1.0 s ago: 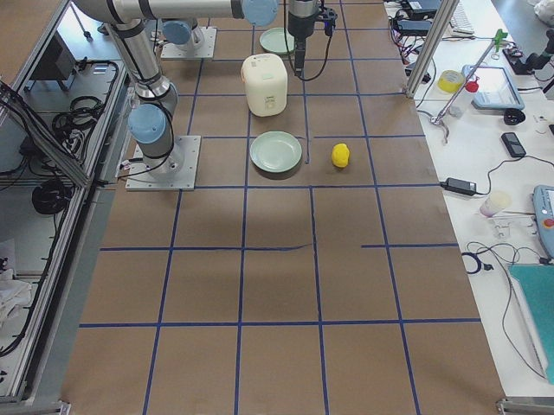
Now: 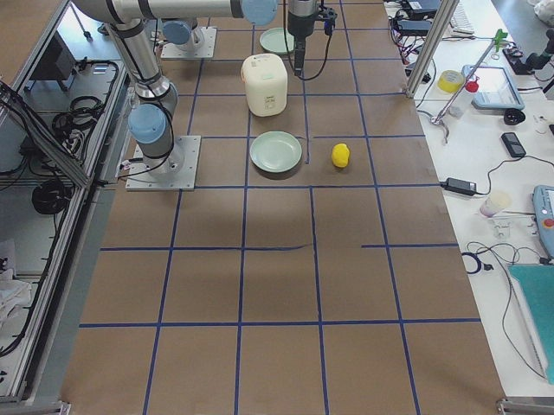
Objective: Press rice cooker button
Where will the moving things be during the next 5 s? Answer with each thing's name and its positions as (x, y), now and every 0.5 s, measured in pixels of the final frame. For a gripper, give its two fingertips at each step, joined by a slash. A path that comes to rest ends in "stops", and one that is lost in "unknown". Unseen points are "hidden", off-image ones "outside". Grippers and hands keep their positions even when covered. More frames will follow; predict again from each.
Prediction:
black robot gripper: (297, 76)/(299, 76) (297, 77)/(299, 77) (294, 74)/(297, 74) (290, 68)/(293, 68) (286, 63)/(288, 63) (278, 62)/(281, 62) (271, 66)/(273, 66) (269, 71)/(271, 71) (267, 76)/(270, 76) stops

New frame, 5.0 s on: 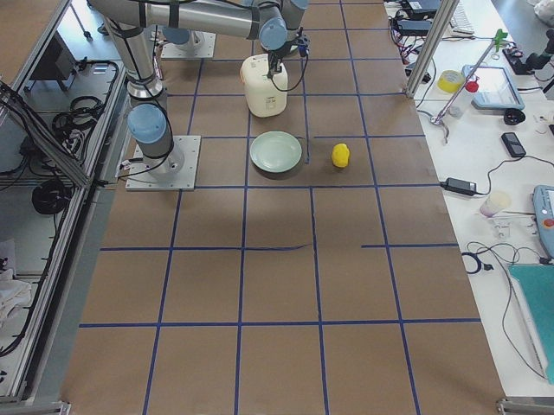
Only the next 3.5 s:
cream rice cooker: (265, 86) (264, 82) (264, 76) (263, 69) stops
black robot gripper: (268, 79)/(271, 79) (282, 62)/(284, 62) (294, 57)/(296, 57) (305, 57)/(308, 57) (309, 65)/(311, 65) stops

